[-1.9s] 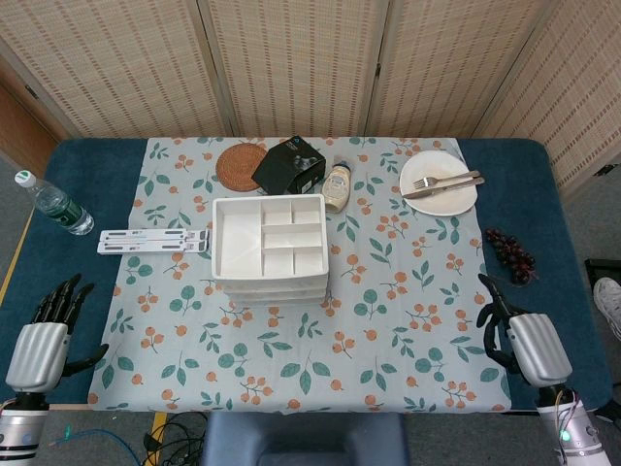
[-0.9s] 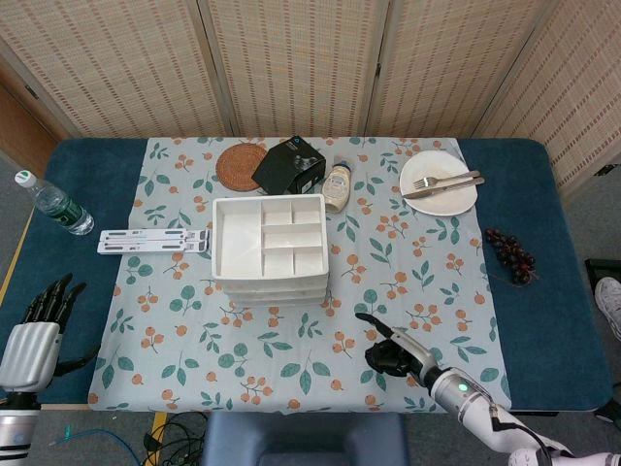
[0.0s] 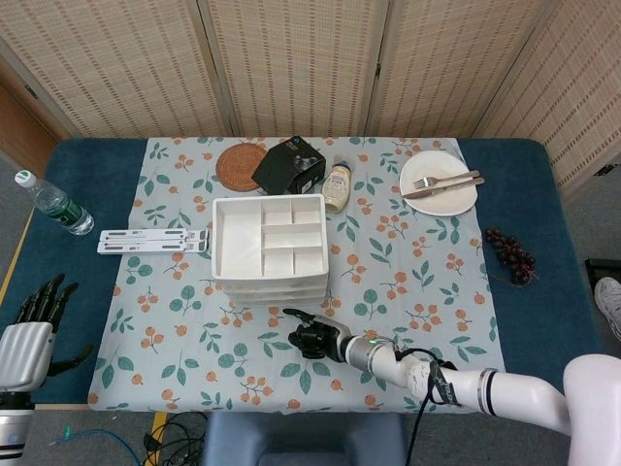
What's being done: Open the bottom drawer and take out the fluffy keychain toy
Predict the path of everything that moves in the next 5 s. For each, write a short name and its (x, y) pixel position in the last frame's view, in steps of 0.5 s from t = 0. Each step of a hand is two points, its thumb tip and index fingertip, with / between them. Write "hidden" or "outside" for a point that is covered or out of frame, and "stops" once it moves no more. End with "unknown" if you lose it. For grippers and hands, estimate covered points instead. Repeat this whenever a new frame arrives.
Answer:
right robot hand: (291, 337)/(283, 311) (279, 332)/(272, 307) (272, 330)/(266, 305) (269, 329)/(263, 304) (268, 333)/(261, 308) (267, 340)/(260, 314) (267, 349)/(258, 322) (277, 354)/(262, 320) (303, 346)/(286, 311) (311, 338)/(295, 305) (311, 343)/(295, 309)

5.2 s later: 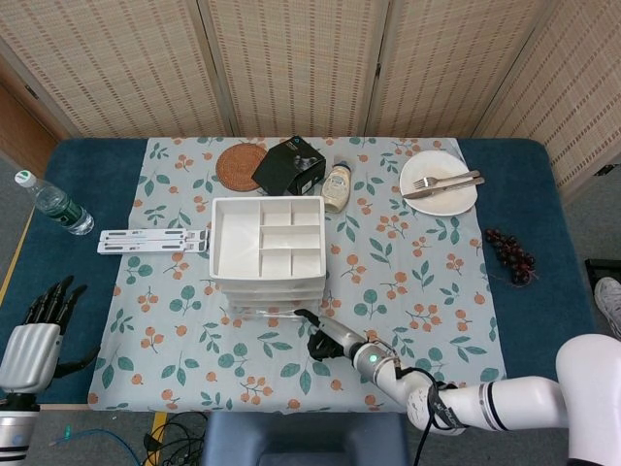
clear plastic drawer: (274, 290) (272, 310) (271, 324) stops
fluffy tan keychain toy: hidden (288, 310) (287, 319) (287, 321) stops
left robot hand: (100, 348)/(86, 285) (97, 349)/(84, 287) (97, 350)/(83, 287) (95, 350)/(82, 287) (94, 351)/(81, 288) (91, 353)/(77, 290) (91, 355)/(76, 291) (88, 356)/(74, 292) (86, 357)/(71, 294) (83, 358)/(67, 296) (80, 359)/(63, 296)
right robot hand: (310, 346)/(295, 312) (309, 367)/(290, 334) (311, 383)/(290, 351) (311, 388)/(288, 355) (307, 364)/(286, 321) (303, 348)/(280, 303) (300, 348)/(277, 309) (296, 343)/(279, 310) (293, 337)/(280, 309) (287, 344)/(272, 317) (284, 349)/(267, 320)

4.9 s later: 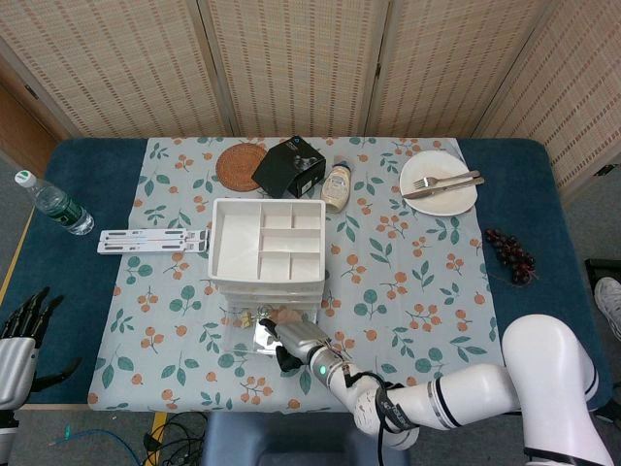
fluffy tan keychain toy: (284, 324) (284, 324) (278, 330) (278, 330) (278, 330) (278, 330) (279, 332) (279, 335) (276, 333) (286, 336) (320, 340)
right robot hand: (278, 349)/(261, 321) (304, 345)/(290, 316) (288, 347)/(273, 317) (289, 351)/(272, 309) (286, 348)/(272, 310) (288, 345)/(274, 310) (285, 345)/(273, 314) (283, 344)/(275, 319) (283, 340)/(273, 317) (294, 342)/(284, 318) (329, 348)/(319, 322)

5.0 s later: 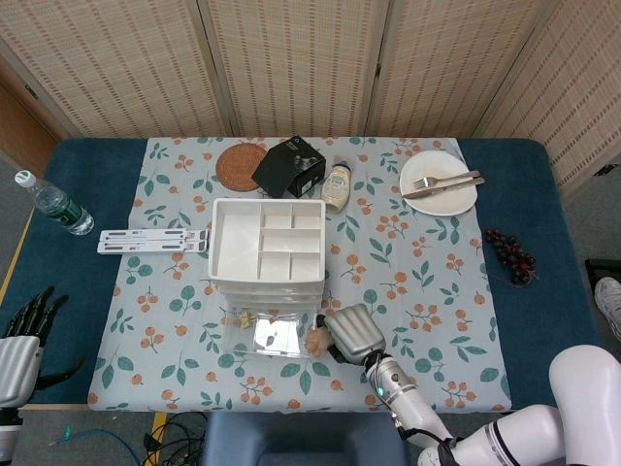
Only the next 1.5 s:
fluffy tan keychain toy: (320, 340) (365, 312) (367, 304) (367, 304)
left robot hand: (83, 357)/(68, 296) (93, 355)/(78, 295) (95, 354)/(81, 293) (99, 349)/(84, 287)
right robot hand: (329, 348)/(319, 322) (372, 318)/(367, 295) (378, 306)/(366, 265) (411, 298)/(401, 254)

